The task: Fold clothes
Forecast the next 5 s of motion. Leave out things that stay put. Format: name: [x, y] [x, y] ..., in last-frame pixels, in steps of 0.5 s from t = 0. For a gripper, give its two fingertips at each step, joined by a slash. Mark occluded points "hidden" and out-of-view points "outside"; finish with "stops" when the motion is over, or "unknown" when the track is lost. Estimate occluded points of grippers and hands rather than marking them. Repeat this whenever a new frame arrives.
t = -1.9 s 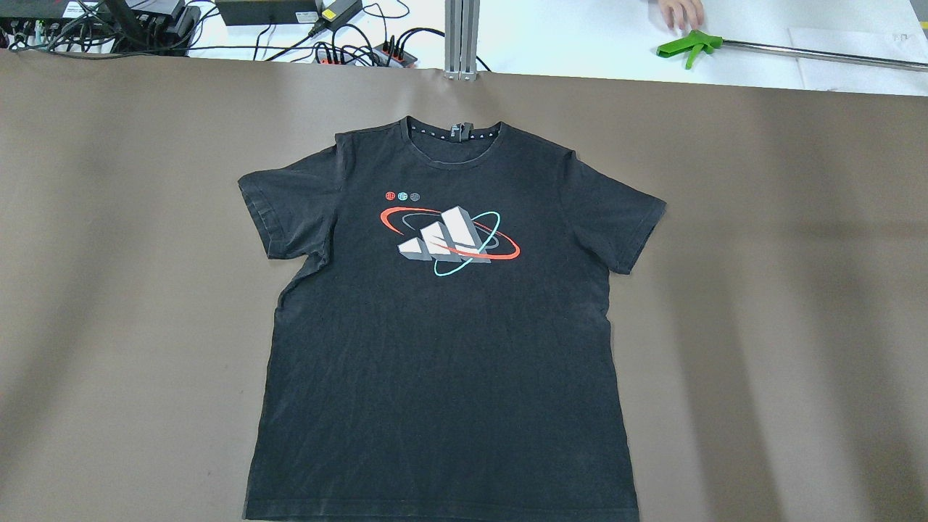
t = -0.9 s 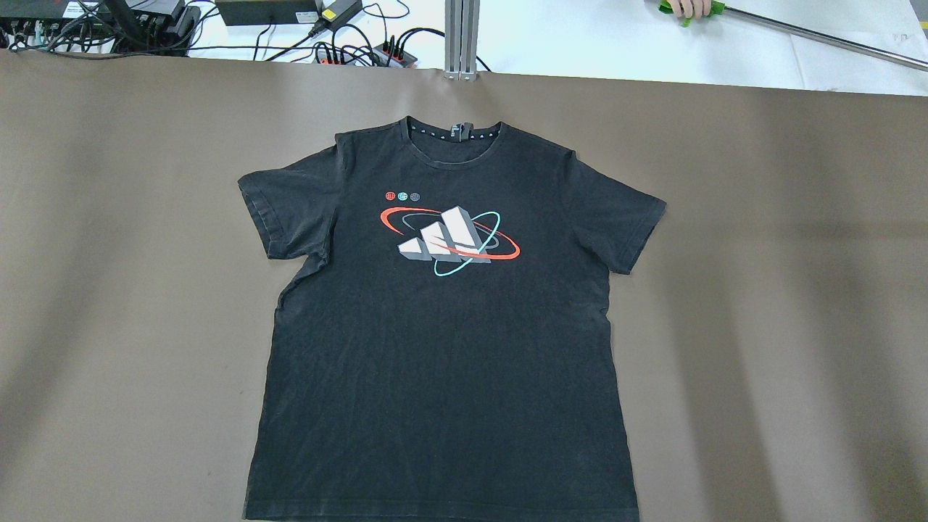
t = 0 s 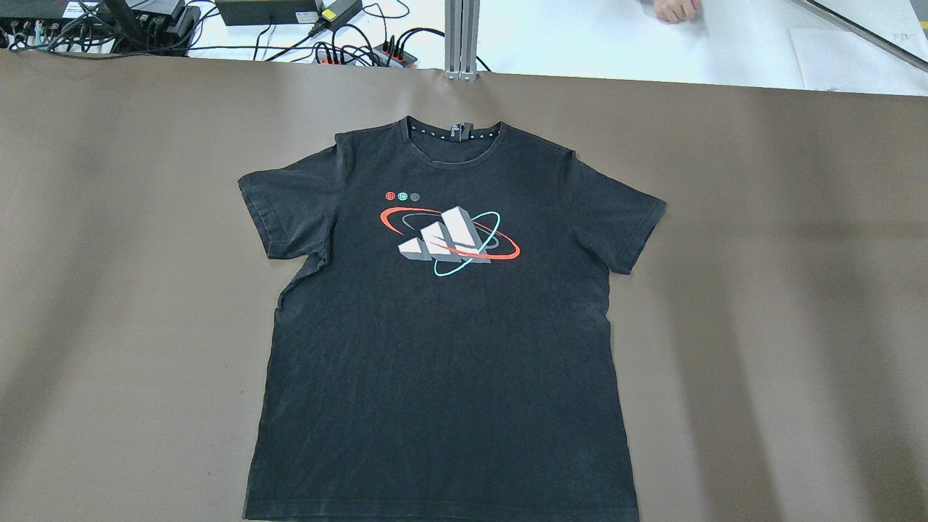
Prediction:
robot's left gripper: outside outside outside outside [17, 92]/[73, 105] [110, 90]/[157, 94] [147, 96]/[193, 97] [166, 97]/[212, 97] stops
robot's right gripper: outside outside outside outside [882, 161]/outside [766, 168]/[816, 156] [691, 173]/[734, 167] [649, 192]/[691, 189] [643, 206]/[684, 203] [641, 211]/[668, 209] [644, 205]/[645, 205]

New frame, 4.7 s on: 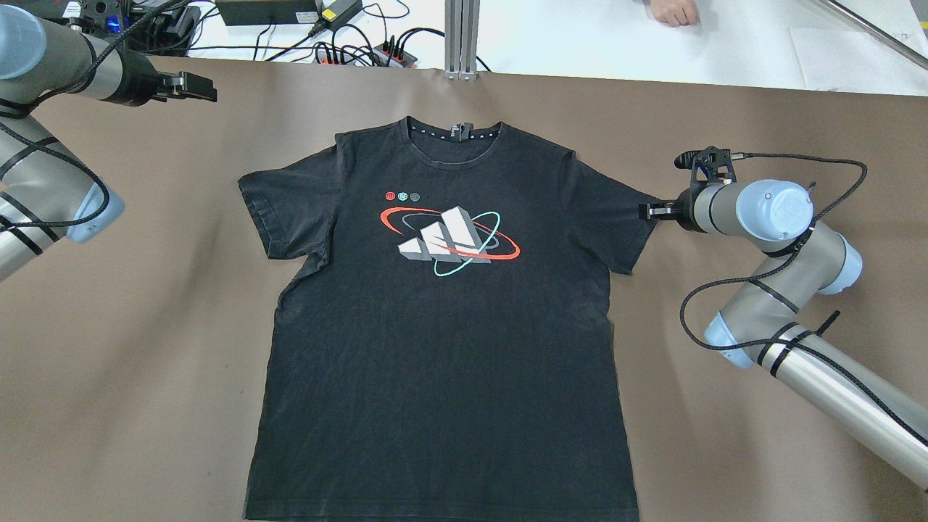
robot's left gripper: [169, 96]/[215, 96] [169, 96]/[215, 96] [168, 97]/[214, 97] [167, 102]/[213, 102] [174, 105]/[220, 105] [191, 109]/[237, 108] [209, 151]/[251, 154] [220, 179]/[261, 186] [223, 188]/[263, 194] [235, 189]/[264, 194] [260, 186]/[261, 186]
robot's right gripper: [642, 208]/[659, 208] [634, 203]/[634, 203] [581, 169]/[581, 169] [524, 158]/[524, 158] [493, 163]/[516, 163] [493, 160]/[539, 160] [500, 156]/[545, 157] [503, 157]/[549, 160] [506, 159]/[551, 162] stops

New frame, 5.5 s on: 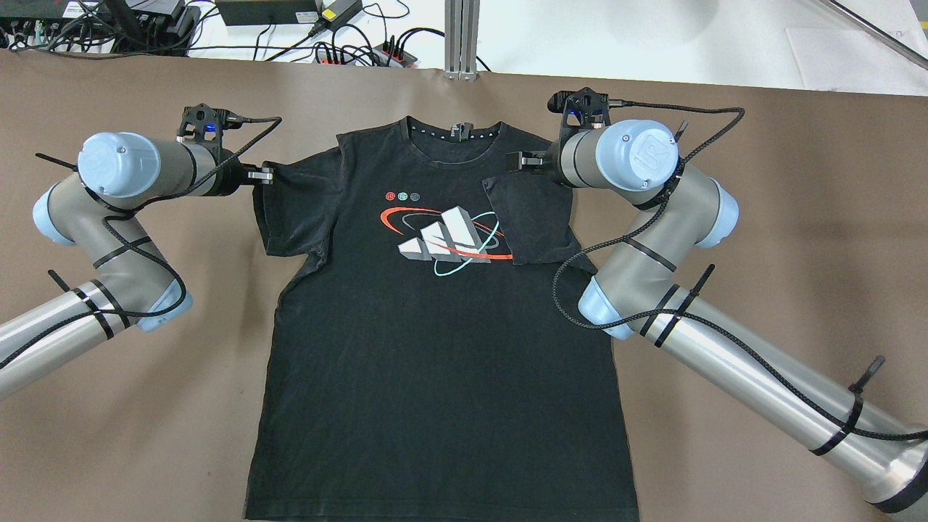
robot's left gripper: [274, 174]/[274, 174] [349, 164]/[349, 164] [414, 166]/[416, 166] [391, 165]/[430, 161] [373, 162]/[419, 153] [298, 212]/[347, 201] [256, 272]/[301, 253] [245, 336]/[291, 321] stops
robot's right gripper: [514, 166]/[560, 168] [520, 169]/[565, 171] [527, 172]/[571, 174] [527, 172]/[571, 173] [522, 181]/[566, 184] [569, 235]/[615, 239] [631, 318]/[678, 327] [649, 425]/[690, 429] [615, 487]/[656, 487] [601, 507]/[640, 505] [599, 512]/[636, 510]

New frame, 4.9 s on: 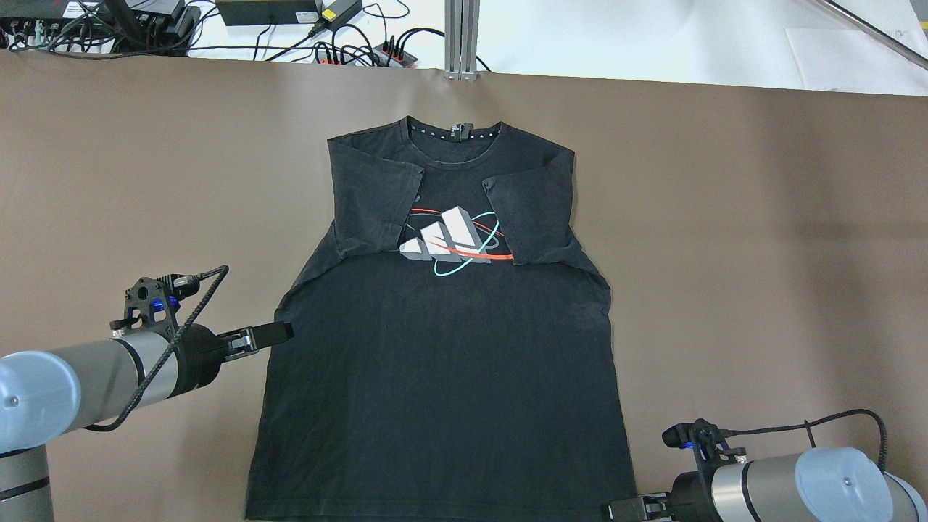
robot's left gripper: [243, 341]/[289, 328] [243, 342]/[290, 329] [246, 346]/[292, 333] [261, 410]/[309, 401] [244, 465]/[289, 458] [232, 489]/[277, 486] [232, 497]/[277, 494] [242, 497]/[274, 495] [272, 499]/[275, 499] [281, 496]/[283, 496] [279, 459]/[280, 459]
robot's right gripper: [600, 512]/[638, 510] [603, 515]/[616, 514] [607, 511]/[608, 511] [604, 495]/[605, 494] [603, 487]/[604, 487] [602, 487]/[603, 487] [601, 487]/[602, 487] [599, 487]/[600, 487] [597, 487]/[599, 487] [599, 482]/[600, 482] [634, 475]/[635, 475]

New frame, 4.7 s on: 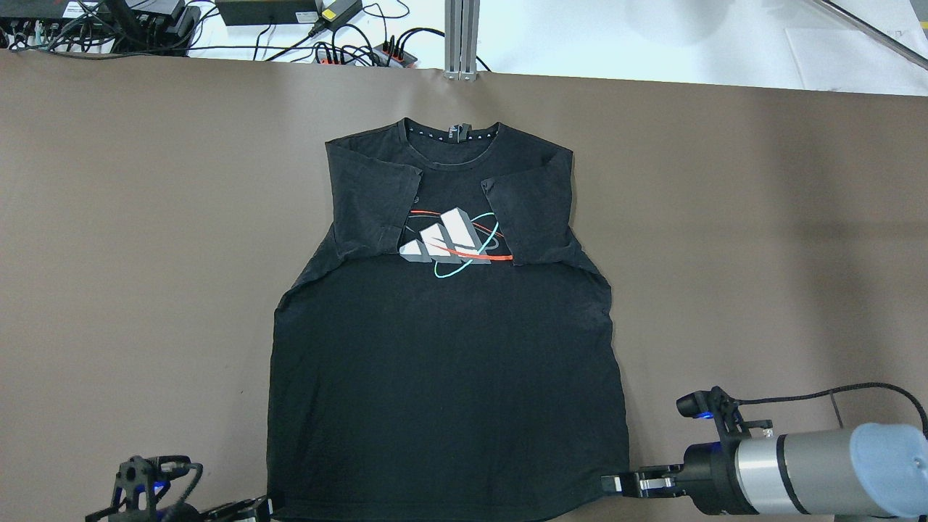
black printed T-shirt: [447, 335] [450, 360] [454, 383] [452, 380] [453, 348] [452, 328] [450, 315] [451, 304] [452, 296] [452, 289] [451, 288]
robot's left gripper: [277, 476]/[279, 475] [261, 485]/[262, 485] [235, 517]/[236, 517] [251, 455]/[251, 455] [257, 381]/[258, 381] [272, 304]/[273, 303] [277, 257]/[278, 256] [309, 221]/[310, 220] [292, 213]/[293, 213] [284, 215]/[286, 215] [293, 206]/[294, 205]
robot's right gripper: [614, 469]/[616, 469] [646, 495]/[647, 495] outside [637, 432]/[638, 432] [627, 345]/[628, 345] [610, 297]/[611, 298] [600, 262]/[602, 263] [587, 229]/[588, 230] [604, 217]/[605, 218] [607, 202]/[609, 203] [586, 188]/[587, 189]

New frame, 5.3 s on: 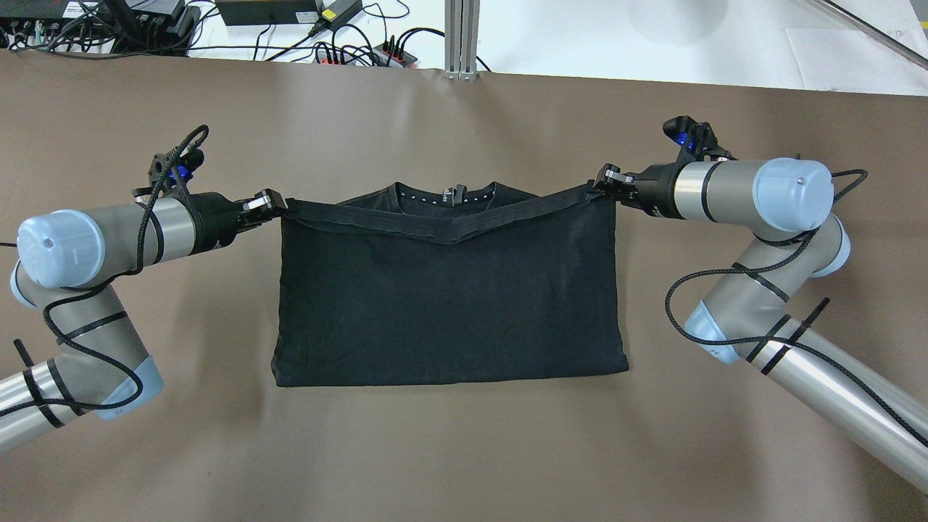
black printed T-shirt: [450, 289] [450, 291] [450, 291] [450, 291] [450, 291] [450, 291] [448, 291] [447, 294] [444, 312] [439, 331] [434, 350]
robot's left gripper: [289, 207]/[296, 202] [257, 196]/[288, 176] [252, 185]/[286, 163] [244, 184]/[279, 161] [234, 189]/[269, 166] [232, 190]/[267, 167] [232, 190]/[267, 167] [233, 191]/[268, 169] [230, 186]/[266, 164] stops
robot's right gripper: [585, 188]/[591, 191] [603, 189]/[634, 207] [624, 262]/[659, 285] [600, 332]/[637, 351] [602, 350]/[639, 368] [599, 359]/[635, 374] [603, 369]/[608, 372] [596, 377]/[597, 378] [556, 452]/[558, 453] outside [493, 507]/[528, 507]

